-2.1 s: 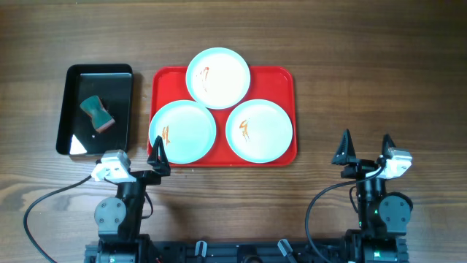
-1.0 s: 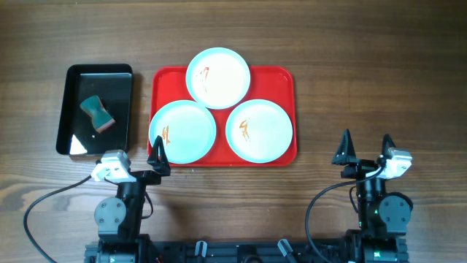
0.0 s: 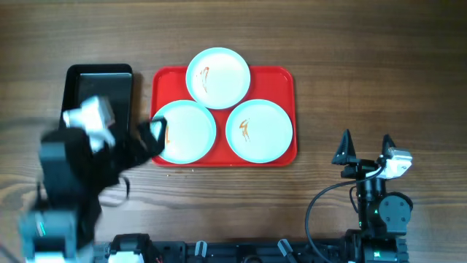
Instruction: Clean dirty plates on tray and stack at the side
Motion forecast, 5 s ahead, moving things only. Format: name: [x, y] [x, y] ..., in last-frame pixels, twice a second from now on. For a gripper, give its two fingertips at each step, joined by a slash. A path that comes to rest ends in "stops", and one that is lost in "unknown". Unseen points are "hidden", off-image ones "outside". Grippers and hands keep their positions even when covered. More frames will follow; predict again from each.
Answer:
green and pink sponge: hidden [97, 114] [97, 114] [97, 114] [99, 116] [93, 106] [98, 91] [141, 103] [174, 119] [183, 133] [179, 134]
robot's left gripper: [129, 137]/[162, 124] [84, 97]/[113, 71] [77, 115]/[95, 98] [88, 121]/[104, 107] [95, 113]/[105, 105] [90, 99]/[90, 99] [86, 92]/[86, 92] [118, 88]/[118, 88] [185, 114]/[185, 114] [185, 126]/[185, 126] [180, 126]/[181, 126]
robot's right gripper: [347, 130]/[385, 135] [347, 130]/[385, 135] [347, 130]/[385, 135] [347, 130]/[385, 135] [347, 130]/[385, 135] [347, 130]/[385, 135] [347, 130]/[385, 135] [347, 130]/[385, 135] [347, 130]/[385, 135] [340, 129]/[346, 124] [239, 82]/[268, 81]

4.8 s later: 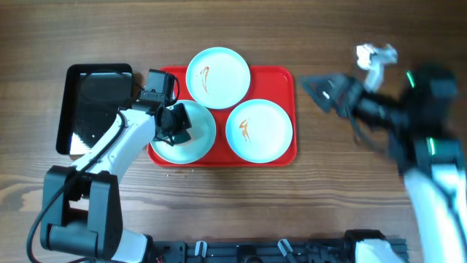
green and pink sponge: [179, 134] [179, 134] [179, 135] [176, 135] [176, 136] [185, 136] [183, 140] [171, 135] [190, 128] [181, 131] [165, 144]
robot's left gripper: [181, 125]/[181, 125] [180, 127]/[180, 127] [180, 129]/[180, 128] [179, 129]/[179, 128] [181, 129]/[181, 129] [189, 123]/[189, 123] [184, 133]/[184, 133] [159, 129]/[159, 129] [192, 117]/[192, 117] [186, 124]/[186, 124] [158, 141]/[158, 141]
robot's right gripper: [296, 79]/[313, 85] [214, 101]/[231, 98] [209, 118]/[218, 115] [209, 119]/[216, 117] [213, 122]/[213, 122] stops

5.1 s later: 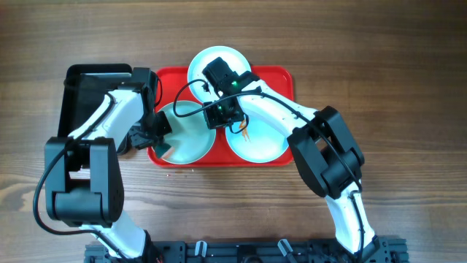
green and pink sponge: [162, 147] [159, 138] [162, 132] [166, 131] [170, 132] [176, 135] [185, 141] [183, 131] [175, 119] [174, 108] [177, 118]
light blue plate: [183, 131] [186, 131] [203, 100] [208, 94] [205, 105] [202, 114] [200, 117] [198, 120] [197, 113] [196, 108] [199, 116]
robot's left gripper: [157, 143]/[157, 143] [157, 131]/[157, 131] [161, 123]/[161, 123] [161, 120]/[161, 120] [161, 120]/[161, 120] [180, 128]/[180, 128] [185, 131]/[185, 131] [182, 125]/[182, 125] [171, 117]/[171, 117] [167, 92]/[167, 92] [169, 96]/[169, 96]
robot's right gripper: [212, 124]/[212, 124] [215, 122]/[215, 122] [235, 80]/[235, 80] [235, 68]/[235, 68] [223, 91]/[224, 91] [231, 106]/[231, 106] [231, 108]/[231, 108] [227, 114]/[227, 114] stops

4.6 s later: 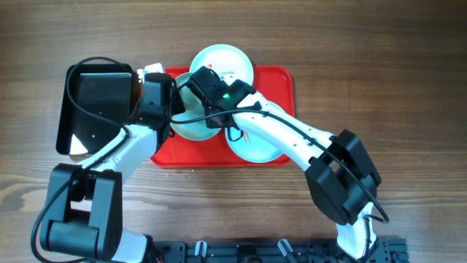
green and pink sponge: [174, 105] [178, 121] [183, 137] [173, 130] [162, 124] [168, 131] [174, 137] [176, 140] [174, 139] [167, 131] [170, 111]
light blue plate: [196, 107] [200, 119] [205, 131] [207, 132] [209, 134] [202, 129] [195, 125] [189, 125] [185, 131] stops
robot's left gripper: [166, 91]/[166, 91] [169, 107]/[169, 107] [180, 128]/[180, 127] [205, 143]/[205, 143] [158, 116]/[158, 116] [183, 131]/[183, 131] [178, 133]/[178, 133] [171, 128]/[171, 128] [174, 127]/[174, 127] [158, 124]/[158, 124] [158, 92]/[158, 92]
robot's right gripper: [226, 115]/[226, 115] [227, 116]/[227, 116] [233, 112]/[234, 112] [224, 115]/[225, 115] [227, 99]/[236, 98] [225, 118]/[236, 116] [224, 120]/[225, 119] [219, 117]/[219, 117] [214, 126]/[214, 126] stops

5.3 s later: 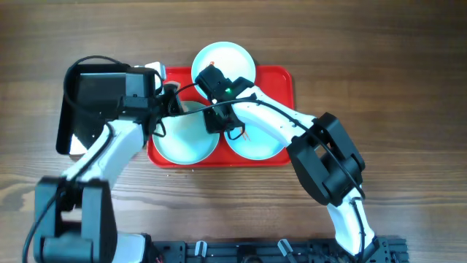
green and pink sponge: [174, 99] [174, 149] [159, 119] [139, 112] [128, 109] [130, 110] [129, 110] [129, 110] [131, 110] stops
light blue plate: [186, 132] [187, 132] [187, 126] [197, 109] [203, 92] [204, 83] [207, 82] [229, 77] [279, 66] [330, 56] [360, 72]
robot's left gripper: [174, 95]/[174, 95] [176, 140]/[176, 140] [154, 103]/[154, 103] [119, 99]/[119, 99] [125, 105]/[125, 105] [127, 107]/[127, 107] [127, 107]/[128, 107] [128, 107]/[128, 107] stops
robot's right gripper: [217, 127]/[218, 127] [217, 127]/[217, 127] [217, 128]/[218, 128] [221, 115]/[221, 115] [235, 79]/[235, 79] [218, 75]/[218, 75] [219, 70]/[219, 70] [217, 79]/[217, 79] [217, 93]/[217, 93] [356, 46]/[356, 46] [387, 83]/[396, 93]

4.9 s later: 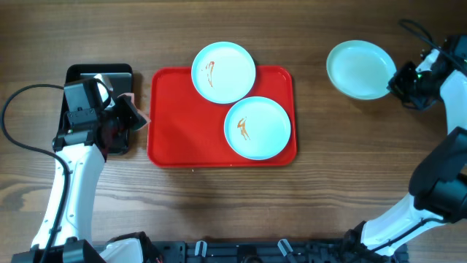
green and pink sponge: [134, 111] [135, 112] [153, 115] [153, 115] [153, 115] [161, 105] [171, 111] [181, 116] [179, 120] [174, 124] [169, 127]
light blue plate: [361, 69] [356, 84] stops
light blue plate: [223, 72] [223, 72] [223, 72] [223, 72] [212, 76] [186, 106] [187, 116] [188, 127] [187, 129] stops
robot's left gripper: [131, 109]/[131, 109] [132, 109]/[132, 109] [149, 111]/[149, 111] [149, 112]/[150, 112] [150, 112]/[150, 112] [156, 102]/[156, 102] [180, 115]/[180, 115] [182, 113]/[183, 113] [186, 121]/[187, 121] [175, 127]/[175, 127] [168, 123]/[169, 123]
robot's right gripper: [390, 86]/[391, 88] [328, 56]/[344, 67] [242, 75]/[266, 78] [244, 76]/[252, 77] [242, 75]/[243, 75] [218, 102]/[218, 102] [226, 114]/[226, 114] [218, 124]/[219, 124] stops

